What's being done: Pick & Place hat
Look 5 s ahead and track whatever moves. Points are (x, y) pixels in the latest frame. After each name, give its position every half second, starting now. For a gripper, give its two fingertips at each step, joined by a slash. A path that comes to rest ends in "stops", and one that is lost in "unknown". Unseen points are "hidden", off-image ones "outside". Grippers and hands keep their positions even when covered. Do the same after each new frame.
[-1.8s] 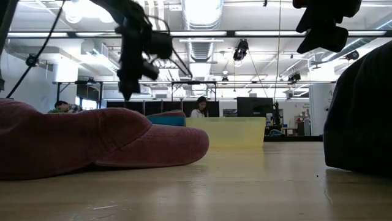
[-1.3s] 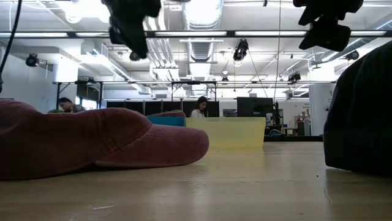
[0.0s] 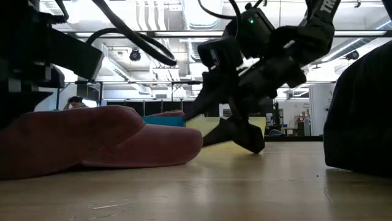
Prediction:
red baseball cap: (86, 142) (114, 132) (169, 68) (209, 46) (164, 3) (164, 3) (167, 3) (167, 0) (168, 3) (170, 7) (169, 10)
robot's left gripper: (1, 157)/outside (96, 139)/(94, 144) outside outside outside (184, 31)/(189, 22) outside (105, 26)/(110, 22) outside outside outside
robot's right gripper: (184, 126)/(197, 149) (185, 111)/(191, 132) (237, 11)/(237, 12) (281, 9)/(280, 9) outside outside outside outside outside outside outside

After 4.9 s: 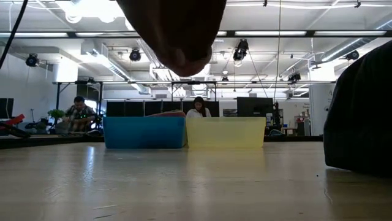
red baseball cap: (171, 9) (161, 11) (155, 15) (172, 30) (189, 45) (198, 49) (188, 42) (156, 55) (154, 92) (163, 44) (161, 10)
robot's left gripper: outside (195, 22)/(200, 7) (206, 12)/outside outside (156, 1)/outside outside outside outside outside outside outside
robot's right gripper: outside outside outside outside (255, 44)/(253, 42) (252, 23)/(252, 22) (226, 17)/(226, 17) (185, 36)/(186, 37) (159, 63)/(160, 63) (197, 16)/(197, 16) outside

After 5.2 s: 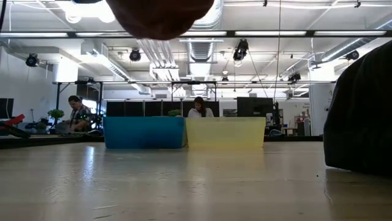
red baseball cap: (158, 0) (148, 0) (122, 2) (120, 29) (118, 50) (109, 56) (117, 68) (131, 84) (128, 92) (128, 101) (144, 126)
dark gray baseball cap: (371, 112) (371, 112) (371, 112) (371, 112) (371, 112) (371, 112) (371, 112) (371, 112) (371, 112) (377, 126) (390, 154)
robot's left gripper: outside outside outside outside (121, 14)/(123, 0) (114, 92)/(119, 84) (157, 82)/(161, 66) (175, 26)/(178, 4) (164, 54)/(167, 34) (155, 112)/(161, 98) (170, 84)/(175, 69)
robot's right gripper: outside outside outside outside (204, 35)/(203, 35) (200, 37)/(200, 37) (190, 44)/(189, 43) (203, 90)/(203, 89) (202, 94)/(202, 93) (219, 83)/(206, 65) (264, 25)/(247, 13)

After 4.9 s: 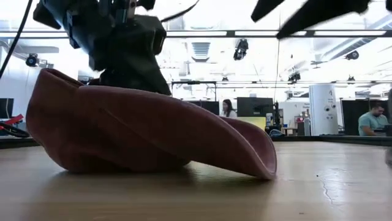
red baseball cap: (144, 126) (144, 126) (144, 126) (149, 125) (153, 124) (149, 117) (110, 103) (97, 49) (147, 58) (144, 78) (142, 98)
robot's left gripper: (164, 100)/(170, 85) (102, 51)/(96, 32) (88, 84)/(73, 70) (73, 80)/(46, 61) (85, 51)/(58, 22) (62, 41)/(44, 25) (80, 48)/(72, 41) (87, 13)/(84, 5) outside outside (92, 2)/outside
robot's right gripper: (275, 39)/(253, 23) (231, 18)/(227, 36) (184, 20)/(177, 45) (134, 110)/(154, 109) (156, 152)/(173, 142) (164, 123)/(164, 122) (133, 90)/(133, 90) (113, 25)/(113, 26) (157, 34)/(157, 34) (151, 66)/(151, 67) (145, 89)/(146, 90)

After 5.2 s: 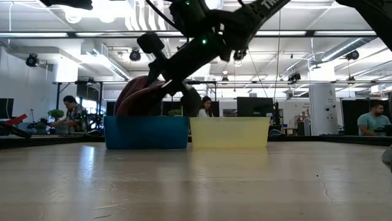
red baseball cap: (141, 106) (149, 109) (157, 113) (165, 117) (165, 117) (162, 120) stops
blue plastic bin: (146, 133) (153, 132) (160, 132) (167, 132) (167, 132) (165, 132) (160, 132) stops
yellow plastic bin: (230, 133) (235, 133) (241, 133) (246, 133) stops
robot's left gripper: (92, 2)/outside (95, 13)/(95, 9) (115, 20)/(116, 15) (139, 50)/(139, 47) (133, 69)/(134, 68) (139, 86)/(140, 86) (143, 68)/(144, 67) (131, 31)/(127, 20) (90, 14)/outside outside outside
robot's right gripper: (146, 89)/(149, 93) (161, 88)/(170, 93) (169, 104)/(181, 108) (179, 109)/(201, 114) (189, 101)/(206, 101) (177, 119)/(187, 119) (180, 105)/(187, 103) (221, 91)/(217, 91) (339, 81)/(323, 102) outside outside

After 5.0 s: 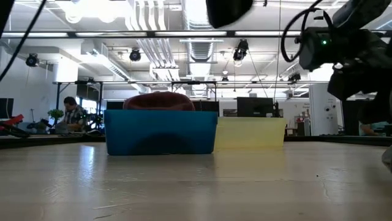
dark gray baseball cap: (389, 157) (389, 157) (390, 147) (337, 119) (263, 71) (244, 6) (223, 27) (205, 26) (206, 18) (206, 11) (208, 14)
robot's left gripper: outside outside (347, 23)/outside outside outside outside outside (182, 30)/(183, 24) (163, 37)/(167, 33) (192, 28)/(195, 20) (220, 22)/(224, 13)
robot's right gripper: outside outside outside outside (314, 6)/(313, 7) outside (267, 9)/(267, 8) outside outside outside outside

